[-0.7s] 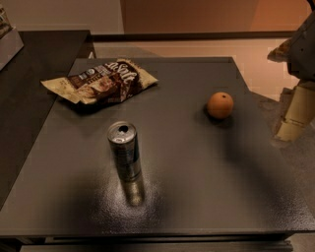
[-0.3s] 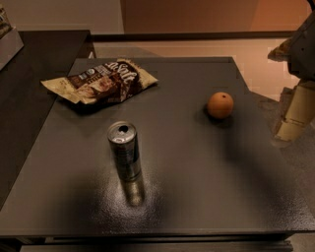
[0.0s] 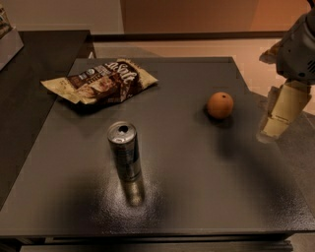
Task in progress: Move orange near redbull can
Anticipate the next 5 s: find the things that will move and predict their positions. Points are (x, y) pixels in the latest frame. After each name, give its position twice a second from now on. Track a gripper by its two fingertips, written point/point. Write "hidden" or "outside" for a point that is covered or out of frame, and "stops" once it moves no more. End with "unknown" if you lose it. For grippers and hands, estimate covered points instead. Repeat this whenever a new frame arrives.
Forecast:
orange: (220, 105) (220, 105) (220, 105) (220, 105) (220, 105) (220, 105) (219, 106) (215, 108) (202, 117) (187, 131) (173, 146)
robot gripper: (265, 139)/(261, 58) (247, 132)/(249, 61) (233, 128)/(240, 65) (225, 129)/(234, 70) (220, 126)/(227, 79) (217, 123)/(221, 91) (215, 121)/(217, 97) (211, 122)/(211, 98) (201, 133)/(197, 106) (187, 148)/(181, 118) (174, 163)/(166, 133)

